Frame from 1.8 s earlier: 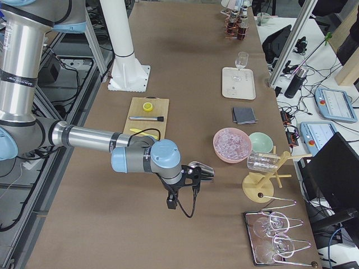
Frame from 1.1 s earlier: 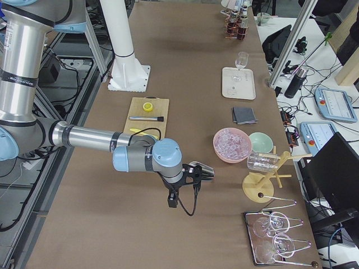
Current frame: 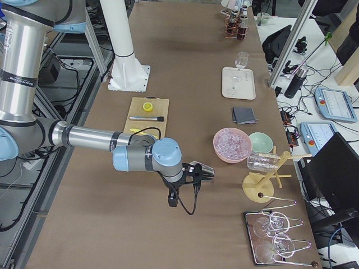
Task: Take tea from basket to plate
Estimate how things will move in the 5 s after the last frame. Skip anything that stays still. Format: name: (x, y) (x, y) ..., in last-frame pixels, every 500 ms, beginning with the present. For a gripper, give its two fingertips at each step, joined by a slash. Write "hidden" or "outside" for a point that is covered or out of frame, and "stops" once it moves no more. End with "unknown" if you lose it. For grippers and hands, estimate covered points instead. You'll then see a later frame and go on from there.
left gripper: (171, 206)/(176, 207) (173, 202)/(178, 203) (176, 198)/(181, 199) (182, 187)/(187, 187) (194, 156)/(198, 156) (206, 124)/(210, 124) (207, 105)/(213, 105) (200, 95)/(208, 96) (192, 85)/(203, 87) (190, 78)/(203, 79) (189, 75)/(203, 75)

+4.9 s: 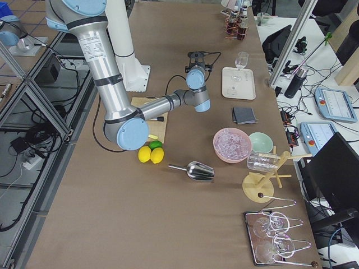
copper wire basket: (236, 24) (236, 22) (235, 21) (230, 21) (213, 28) (199, 38) (191, 51) (189, 59) (193, 62) (194, 63) (194, 64)
tea bottle with white cap: (242, 27) (242, 25) (242, 24) (237, 25) (221, 33) (208, 44) (199, 58) (196, 68) (199, 71) (201, 73) (201, 74)
tea bottle with white cap: (232, 22) (232, 20) (231, 18) (226, 19) (208, 26) (194, 36) (186, 50) (183, 59) (186, 62) (188, 64) (188, 65)
tea bottle with white cap: (241, 19) (241, 17) (240, 16) (235, 16) (218, 23) (206, 32) (199, 45) (197, 53) (200, 56) (202, 58) (203, 59)
right gripper: outside outside outside outside outside (206, 9)/(211, 9) (197, 24)/(202, 24) (193, 34)/(199, 34) (195, 38)/(201, 37) stops

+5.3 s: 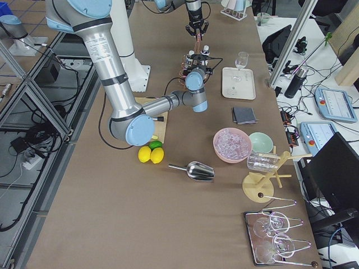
copper wire basket: (195, 65) (195, 65) (195, 65) (195, 65) (195, 65) (195, 65) (195, 64) (196, 62) (197, 61) (208, 49) (222, 34)
tea bottle with white cap: (201, 75) (201, 75) (201, 75) (201, 75) (201, 75) (201, 74) (206, 71) (213, 66) (221, 61) (228, 65) (235, 71)
tea bottle with white cap: (188, 66) (188, 66) (188, 66) (188, 66) (188, 66) (188, 66) (189, 65) (190, 63) (191, 61) (203, 49) (217, 34)
tea bottle with white cap: (203, 60) (203, 60) (203, 60) (203, 60) (203, 60) (203, 60) (203, 59) (204, 58) (205, 56) (215, 44) (228, 30)
left gripper: (192, 74)/(205, 76) (196, 70)/(208, 71) (198, 66)/(210, 68) (199, 66)/(208, 67) (199, 65)/(206, 66) (200, 63)/(206, 65) (205, 60)/(211, 61) (214, 54)/(219, 55) (222, 48)/(228, 50) (229, 52)/(235, 54) (236, 58)/(241, 60)

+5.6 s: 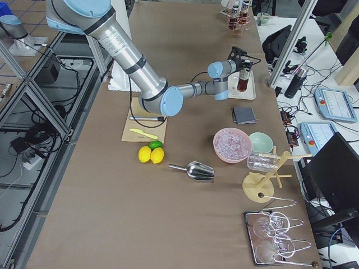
left gripper: (244, 64)/(249, 67) (241, 65)/(246, 68) (238, 66)/(244, 69) (237, 67)/(243, 70) (238, 68)/(244, 71) (239, 69)/(246, 72) (239, 66)/(250, 69) (234, 77)/(244, 80) (228, 93)/(236, 94) (222, 109)/(227, 109) (202, 143)/(207, 144)

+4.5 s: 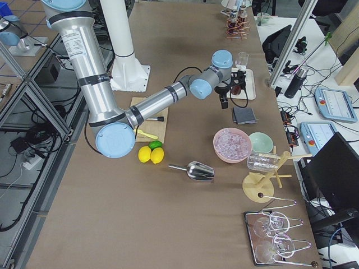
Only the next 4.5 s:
left gripper: (223, 108)/(227, 108) (202, 142)/(207, 144) (181, 176)/(186, 177) (171, 197)/(176, 198) (171, 207)/(176, 208) (170, 216)/(176, 217) stops

